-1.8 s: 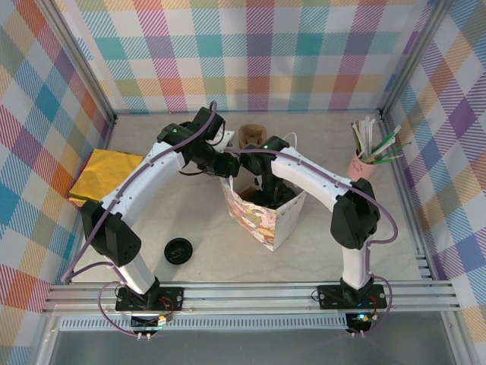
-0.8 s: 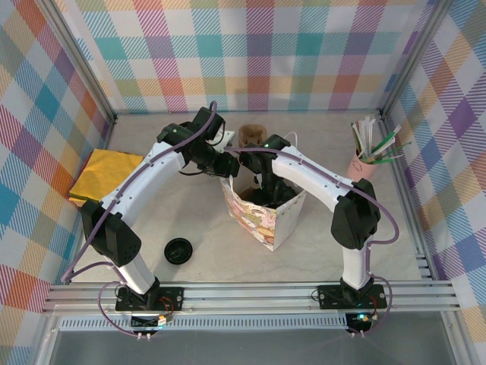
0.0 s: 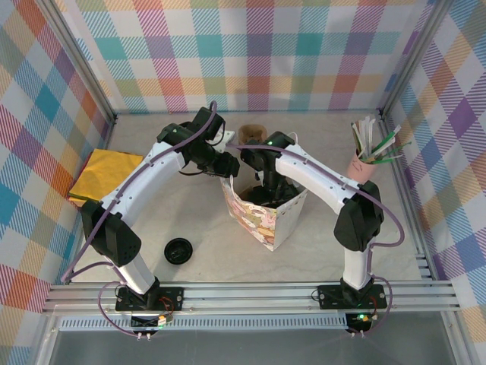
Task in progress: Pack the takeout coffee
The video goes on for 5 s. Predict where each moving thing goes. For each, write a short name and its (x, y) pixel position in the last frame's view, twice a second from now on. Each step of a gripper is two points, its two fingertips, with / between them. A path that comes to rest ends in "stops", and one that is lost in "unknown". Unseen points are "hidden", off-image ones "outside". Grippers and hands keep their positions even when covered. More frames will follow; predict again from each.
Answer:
robot's left gripper: (226, 172)/(235, 174) (226, 172)/(235, 174) (226, 172)/(235, 174) (226, 172)/(235, 174) (226, 172)/(235, 174) (226, 172)/(235, 174) (226, 172)/(236, 174) (225, 170)/(239, 172) (225, 164)/(240, 166) (207, 149)/(230, 150) (154, 139)/(186, 132)
robot's right gripper: (261, 217)/(288, 209) (261, 215)/(288, 208) (261, 214)/(289, 207) (261, 209)/(290, 202) (260, 208)/(289, 201) (258, 204)/(287, 197) (258, 203)/(288, 196) (257, 199)/(285, 193) (255, 192)/(283, 187) (258, 183)/(287, 177) (279, 171)/(313, 166)

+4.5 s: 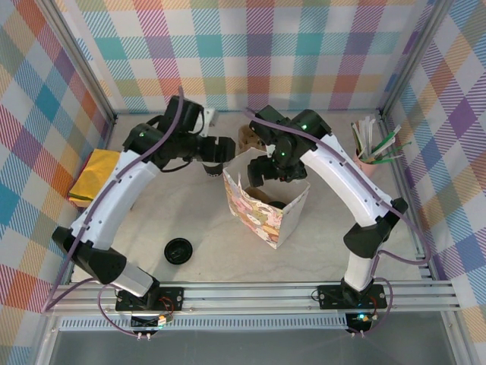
yellow straw: (361, 154) hidden hidden hidden (361, 154) (362, 154) (367, 155) (377, 135) (313, 120) (276, 165) (260, 195)
robot's left gripper: (208, 149)/(231, 151) (155, 139)/(187, 132) (143, 152)/(174, 142) (170, 143)/(198, 136) (178, 142)/(206, 134) (179, 139)/(206, 132) (179, 140)/(207, 133) (181, 140)/(208, 133) (182, 138)/(209, 131) (167, 139)/(195, 130) (162, 146)/(191, 137)
robot's right gripper: (258, 183)/(287, 177) (278, 171)/(312, 166) (336, 161)/(370, 170) (364, 155)/(379, 164) (372, 156)/(382, 165) (371, 161)/(375, 164) (380, 156)/(382, 157) (393, 139)/(395, 141) (343, 122)/(345, 123) (295, 170)/(297, 170) (266, 183)/(270, 182)

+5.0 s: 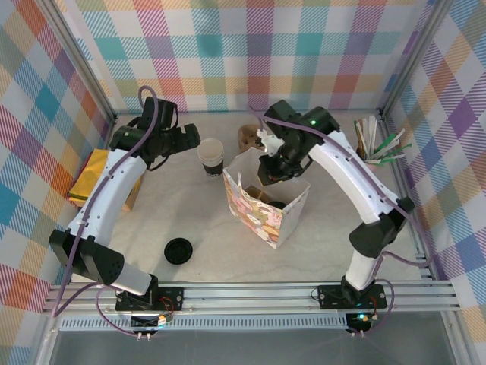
yellow napkin: (106, 176) (106, 176) (106, 176) (106, 176) (106, 176) (107, 175) (107, 174) (107, 174) (116, 170) (163, 152) (210, 134)
robot's left gripper: (161, 146)/(191, 137) (145, 151)/(173, 139) (130, 166)/(145, 162) (125, 174)/(137, 171) (124, 179)/(137, 177) (123, 182)/(135, 181) (119, 182)/(128, 181) (123, 181)/(124, 181) (117, 171)/(117, 171) (117, 135)/(117, 135) (193, 104)/(193, 104)
robot's right gripper: (265, 183)/(270, 181) (250, 166)/(276, 158) (246, 144)/(273, 135) (254, 145)/(281, 139) (258, 146)/(284, 141) (260, 146)/(286, 142) (260, 148)/(286, 144) (260, 149)/(286, 145) (260, 149)/(286, 145) (263, 140)/(290, 137) (279, 134)/(308, 137)

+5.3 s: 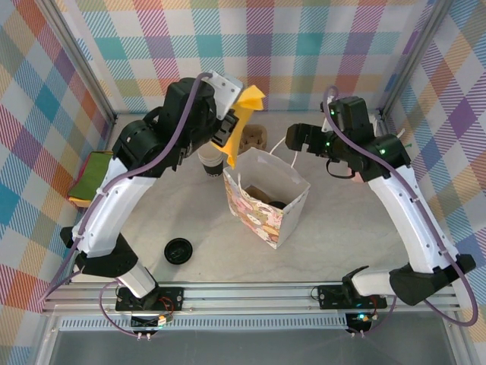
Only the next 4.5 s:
yellow napkin: (238, 123) (254, 143) (254, 158) (260, 166) (262, 178) (263, 185) stops
robot's left gripper: (228, 107)/(228, 108) (248, 131)/(249, 131) (245, 151)/(245, 151) (250, 161)/(250, 162) (256, 162)/(271, 177) (219, 128)/(248, 139) (131, 170)/(159, 161) (137, 187)/(163, 180) (151, 184)/(176, 180) (151, 181)/(177, 178)
robot's right gripper: (292, 136)/(322, 141) (297, 139)/(327, 145) (297, 139)/(327, 145) (297, 139)/(327, 145) (296, 142)/(326, 148) (314, 136)/(344, 146) (339, 168)/(366, 178) (335, 177)/(361, 184) (324, 175)/(349, 177) (320, 175)/(345, 175)

